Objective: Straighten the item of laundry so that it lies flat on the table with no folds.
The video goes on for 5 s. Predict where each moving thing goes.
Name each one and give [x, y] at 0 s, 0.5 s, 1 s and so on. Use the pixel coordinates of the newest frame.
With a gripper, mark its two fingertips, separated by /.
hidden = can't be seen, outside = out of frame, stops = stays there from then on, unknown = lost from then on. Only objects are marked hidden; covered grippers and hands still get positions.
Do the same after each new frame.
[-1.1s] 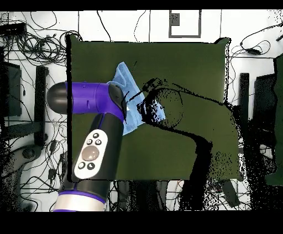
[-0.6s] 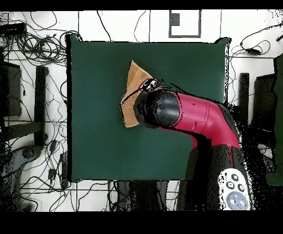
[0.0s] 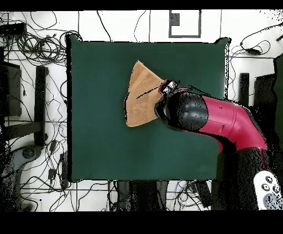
orange towel: [144, 96] [145, 96] [147, 96] [151, 95] [153, 94] [153, 94] [154, 94] [156, 94] [155, 93] [154, 91] [154, 90]
gripper: [174, 89]/[174, 89] [178, 89]/[178, 89] [179, 87]/[179, 87] [187, 85]/[187, 85] [191, 88]/[191, 88] [188, 89]/[188, 89] [191, 90]/[191, 90] [192, 88]/[192, 88] [190, 80]/[190, 80] [186, 74]/[186, 74] [185, 69]/[185, 69]

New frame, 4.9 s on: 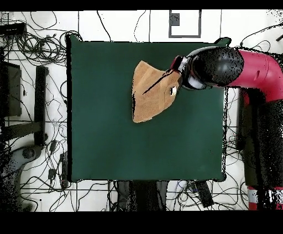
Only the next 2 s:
orange towel: [153, 90] [155, 89] [159, 87] [162, 86] [162, 86]
gripper: [185, 70]/[185, 70] [187, 69]/[187, 69] [193, 66]/[193, 66] [199, 63]/[199, 63] [200, 64]/[200, 64]

